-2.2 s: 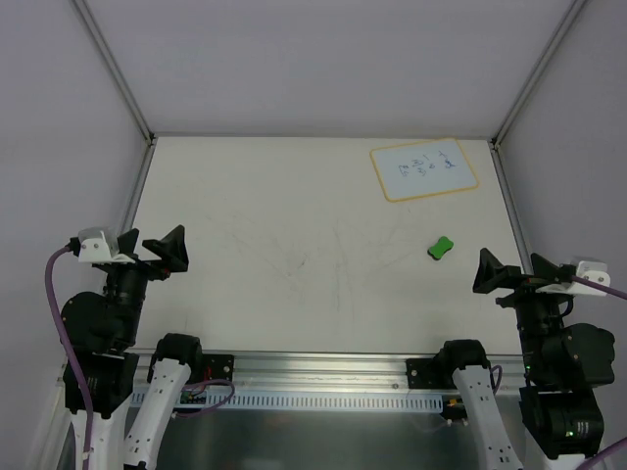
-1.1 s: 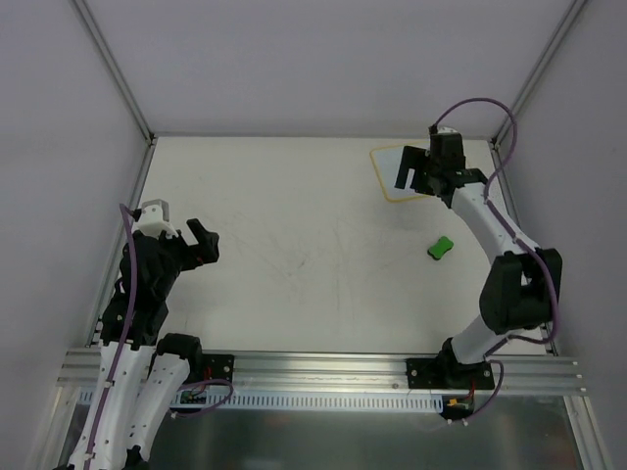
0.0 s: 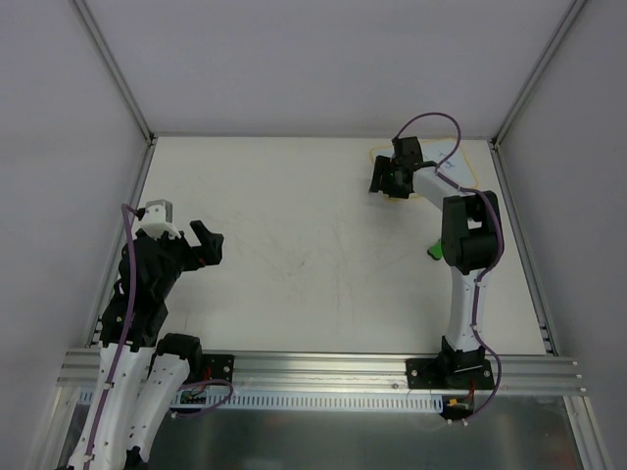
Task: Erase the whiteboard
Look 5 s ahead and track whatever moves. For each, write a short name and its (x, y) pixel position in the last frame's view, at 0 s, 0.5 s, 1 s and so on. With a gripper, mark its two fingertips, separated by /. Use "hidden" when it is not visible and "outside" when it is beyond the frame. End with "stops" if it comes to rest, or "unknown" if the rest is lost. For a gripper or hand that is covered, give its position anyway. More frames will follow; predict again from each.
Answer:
yellow-framed whiteboard: (422, 169) (386, 201) (345, 237) (312, 265) (312, 265) (312, 265) (312, 265) (312, 265) (312, 265) (312, 265) (318, 268)
green bone-shaped eraser: (440, 248) (440, 248) (440, 248) (440, 248) (440, 248) (440, 248) (440, 248) (437, 247) (412, 243) (369, 255) (359, 264)
robot's left gripper: (186, 239)/(221, 234) (185, 238)/(220, 234) (186, 240)/(221, 235) (186, 240)/(221, 235) (186, 240)/(221, 235) (186, 240)/(221, 235) (187, 240)/(221, 236) (187, 240)/(222, 236) (216, 248)/(247, 242) (238, 251)/(263, 247) (254, 260)/(266, 259)
robot's right gripper: (370, 191)/(388, 194) (337, 208)/(349, 209) (274, 276)/(285, 272) (289, 322)/(302, 314) (395, 222)/(415, 227) (439, 243)/(452, 251) (434, 241)/(446, 248) (438, 243)/(444, 248) (410, 235)/(417, 238) (361, 254)/(368, 255) (354, 261)/(362, 262)

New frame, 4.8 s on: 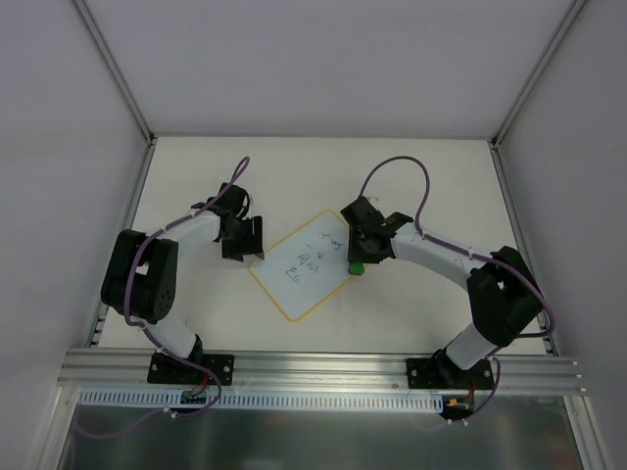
yellow-framed whiteboard: (312, 265) (326, 271) (332, 274) (333, 273) (337, 266) (332, 255) (334, 255) (336, 255) (335, 255) (331, 252) (335, 258)
green bone-shaped eraser: (357, 262) (361, 266) (366, 260) (365, 254) (358, 249) (339, 230) (349, 227) (358, 224) (332, 224) (314, 223) (328, 231)
robot's left gripper: (244, 259)/(263, 256) (268, 271)/(276, 270) (271, 278)/(282, 277) (284, 272)/(288, 272) (290, 272)/(291, 272) stops
robot's right gripper: (353, 259)/(361, 259) (358, 266)/(366, 266) (364, 257)/(372, 257) (361, 251)/(369, 252) (358, 246)/(365, 247) (326, 229)/(333, 230) (314, 228)/(321, 228) (356, 222)/(363, 223) (329, 222)/(336, 222) (310, 222)/(317, 222) (330, 229)/(337, 230)

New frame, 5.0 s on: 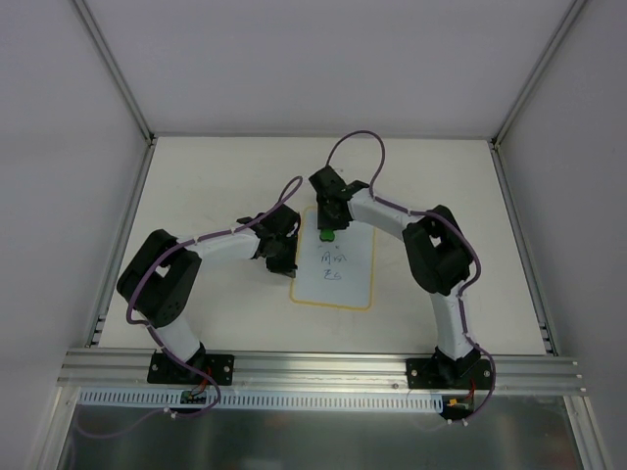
yellow-framed whiteboard: (335, 258) (339, 262) (338, 263) (337, 264) (339, 268) (338, 267) (338, 266) (336, 265) (337, 267) (350, 274) (371, 275)
green bone-shaped eraser: (327, 230) (338, 235) (332, 240) (327, 247) (352, 255) (348, 246) (336, 233) (329, 230) (327, 253) (342, 267) (364, 267)
robot's right gripper: (325, 228)/(332, 228) (338, 234)/(345, 234) (324, 240)/(331, 238) (321, 248)/(327, 246) (359, 254)/(367, 254) (357, 249)/(364, 250) (331, 229)/(338, 229) (325, 227)/(332, 227) (325, 249)/(332, 249) (331, 265)/(338, 264) (367, 262)/(374, 264)

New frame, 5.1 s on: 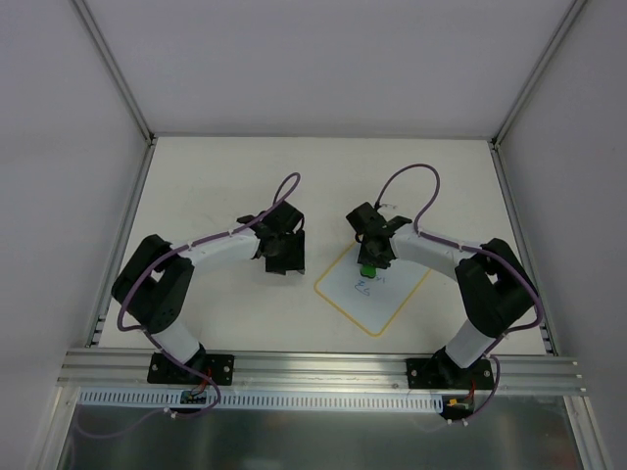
green bone-shaped eraser: (369, 266) (369, 260) (375, 253) (385, 253) (380, 233) (376, 242) (359, 261) (380, 265) (363, 276) (389, 293) (370, 284)
robot's left gripper: (287, 272)/(303, 271) (303, 287)/(317, 287) (310, 286)/(320, 286) (317, 285)/(318, 285) (313, 283)/(314, 283) (313, 282)/(314, 282) (312, 281)/(313, 282) (311, 279)/(312, 279) (308, 278)/(309, 278) stops
robot's right gripper: (366, 262)/(373, 264) (366, 254)/(373, 255) (373, 247)/(380, 249) (383, 247)/(390, 249) (378, 228)/(385, 230) (374, 236)/(381, 238) (353, 258)/(360, 259) (390, 258)/(397, 261) (352, 277)/(359, 278) (399, 292)/(406, 295) (366, 280)/(373, 282)

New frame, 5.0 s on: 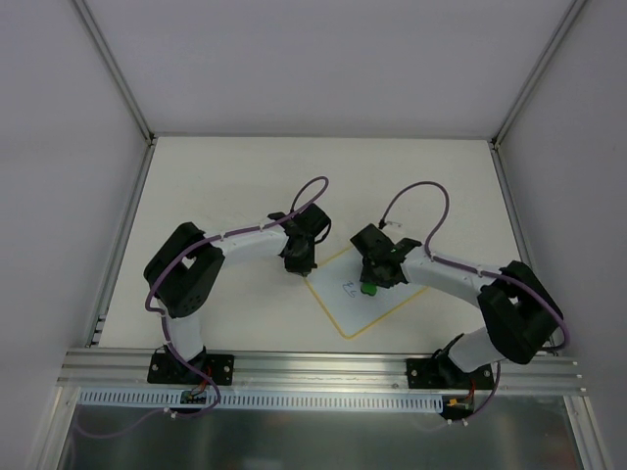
green bone-shaped eraser: (370, 284) (341, 280) (378, 292) (377, 284) (376, 276) (378, 272) (355, 270) (411, 267) (463, 264) (470, 264) (472, 263)
robot's left gripper: (305, 274)/(306, 274) (305, 274)/(306, 274) (305, 273)/(306, 273) (305, 273)/(306, 273) (307, 273)/(307, 273) (307, 272)/(308, 272) (305, 270)/(305, 270) (304, 269)/(304, 269) (303, 268)/(303, 268) (302, 268)/(303, 267) (283, 256)/(311, 253)
robot's right gripper: (366, 280)/(373, 282) (338, 276)/(345, 277) (376, 288)/(383, 290) (336, 285)/(343, 285) (355, 273)/(362, 275) (380, 267)/(386, 269) (343, 266)/(350, 267) (408, 264)/(414, 268) (462, 259)/(467, 264) (471, 260)/(475, 266) (475, 243)/(495, 267)

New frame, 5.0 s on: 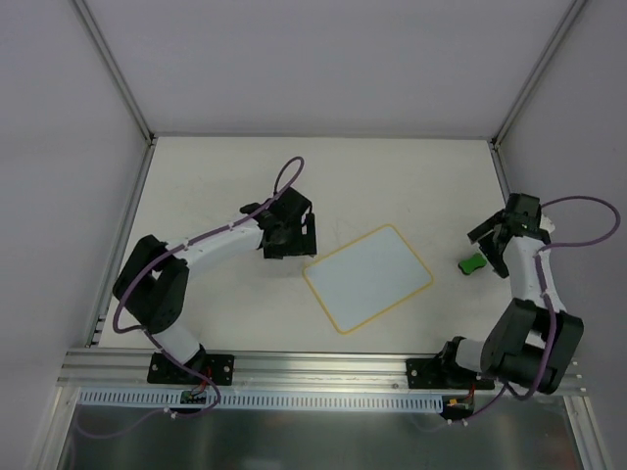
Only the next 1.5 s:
robot's left gripper: (283, 256)/(311, 253) (216, 190)/(257, 188) (131, 207)/(177, 202) (135, 224)/(180, 219)
robot's right gripper: (475, 243)/(495, 267) (515, 199)/(554, 222) (507, 229)/(557, 241) (506, 245)/(555, 257)

